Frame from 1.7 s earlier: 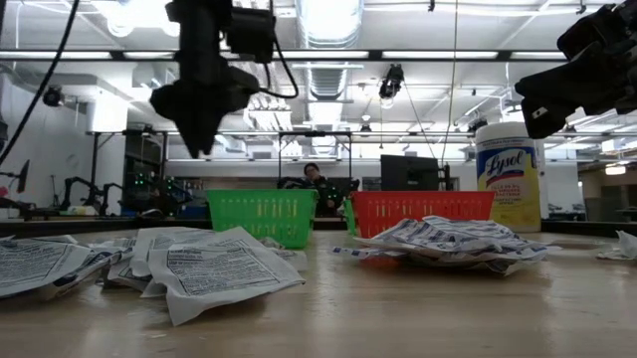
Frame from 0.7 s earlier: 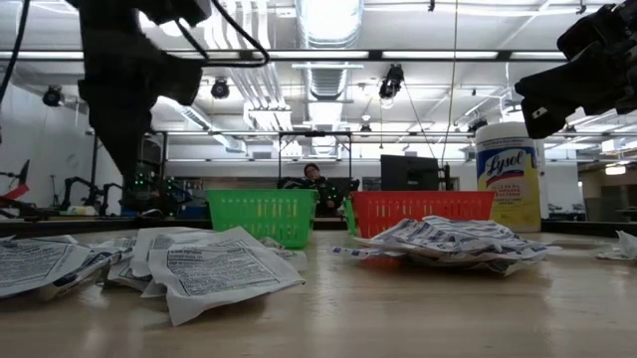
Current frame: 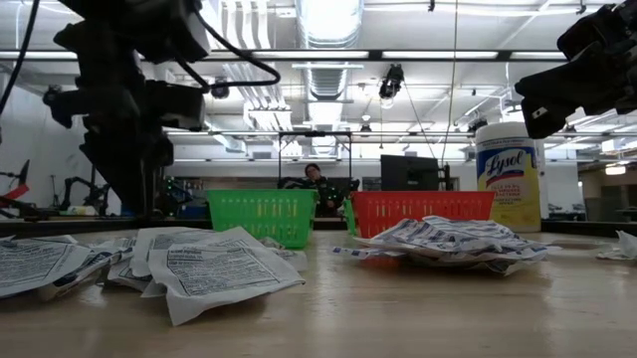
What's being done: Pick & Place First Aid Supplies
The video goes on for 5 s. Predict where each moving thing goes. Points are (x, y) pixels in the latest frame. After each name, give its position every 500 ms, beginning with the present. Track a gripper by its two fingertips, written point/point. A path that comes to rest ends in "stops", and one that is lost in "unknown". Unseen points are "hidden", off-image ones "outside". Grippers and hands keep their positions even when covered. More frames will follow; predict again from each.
small white first aid packet: (121, 241) (121, 241) (121, 241) (121, 239) (122, 239) (123, 241) (123, 241) (123, 241) (125, 227) (170, 194) (242, 153)
robot's left gripper: (150, 212)/(144, 211) (154, 215)/(147, 214) (152, 228)/(146, 229) (142, 236)/(138, 238) (138, 223)/(135, 224) (145, 222)/(142, 223) (137, 247)/(133, 248) (136, 247)/(136, 248) (138, 225)/(138, 225) (190, 148)/(190, 148) (266, 98)/(266, 98)

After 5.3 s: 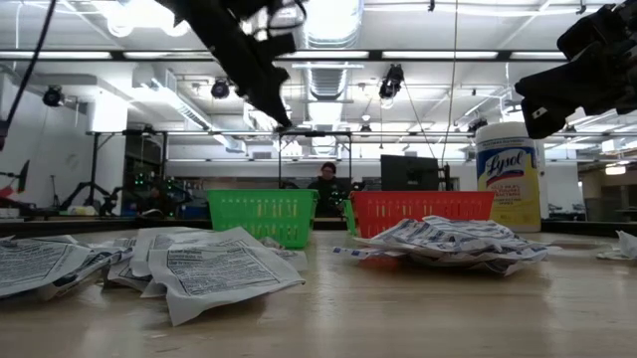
small white first aid packet: (285, 129) (295, 172) hidden hidden hidden hidden hidden hidden hidden hidden hidden
robot's left gripper: (290, 122)/(290, 122) (304, 167)/(304, 167) (289, 188)/(289, 188) (284, 205)/(284, 205) (289, 203)/(289, 203) (286, 193)/(288, 194) (245, 132)/(247, 131) (162, 142)/(168, 134) (144, 184)/(151, 177) (139, 193)/(146, 186) (149, 211)/(155, 206)

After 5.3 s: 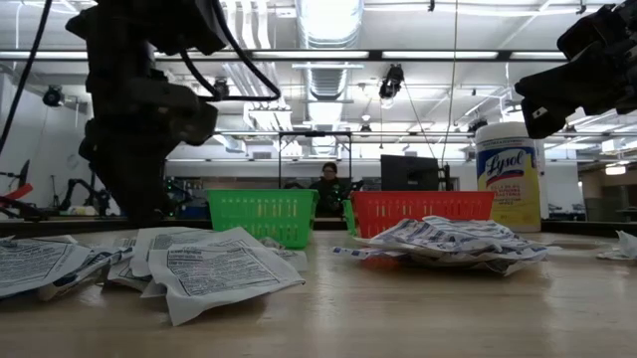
small white first aid packet: (128, 243) (128, 243) (128, 243) (128, 243) (128, 243) (133, 210) (141, 155) (258, 94) (282, 142) (298, 180) hidden
robot's left gripper: (143, 222)/(148, 219) (132, 232)/(137, 231) (139, 244)/(143, 245) (140, 240)/(144, 243) (141, 242)/(141, 242) (137, 216)/(137, 216) (157, 152)/(157, 152) (264, 92)/(264, 92) (283, 137)/(283, 137) (296, 172)/(296, 172) (293, 194)/(293, 194)

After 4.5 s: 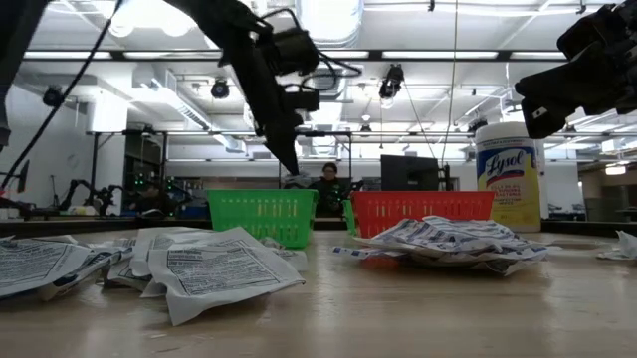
robot's left gripper: (296, 172)/(296, 172) (293, 194)/(293, 194) (290, 208)/(290, 208) (288, 211)/(288, 211) (286, 198)/(288, 200) (270, 147)/(273, 148) (208, 137)/(216, 129) (140, 158)/(152, 146) (113, 206)/(125, 196) (137, 217)/(151, 208) (136, 219)/(148, 214)

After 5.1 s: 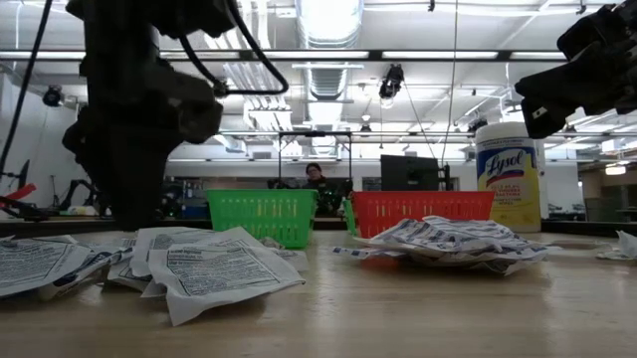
small white first aid packet: (127, 245) (127, 245) (128, 244) (129, 241) (129, 240) (129, 242) (131, 242) (142, 231) (152, 204) (164, 161) (212, 101)
robot's left gripper: (133, 227)/(145, 223) (140, 248)/(150, 249) (136, 246)/(143, 251) (137, 216)/(144, 221) (118, 230)/(123, 236) (120, 242)/(125, 248) (127, 244)/(128, 245) (142, 233)/(142, 233) (152, 198)/(152, 198) (158, 151)/(158, 151) (218, 93)/(218, 93)

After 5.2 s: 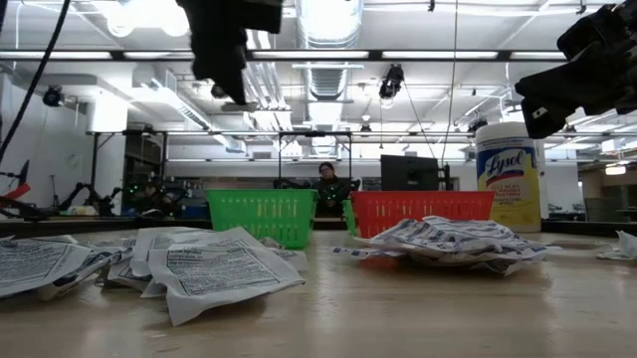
small white first aid packet: (239, 106) (270, 129) (281, 144) hidden hidden hidden hidden hidden hidden hidden hidden
robot's left gripper: (245, 101)/(245, 101) (281, 123)/(281, 123) (283, 146)/(283, 146) (284, 196)/(284, 196) (291, 202)/(291, 202) (290, 201)/(292, 202) (274, 148)/(278, 151) (201, 133)/(207, 132) (113, 139)/(125, 132) (76, 172)/(90, 166) (88, 213)/(101, 211)

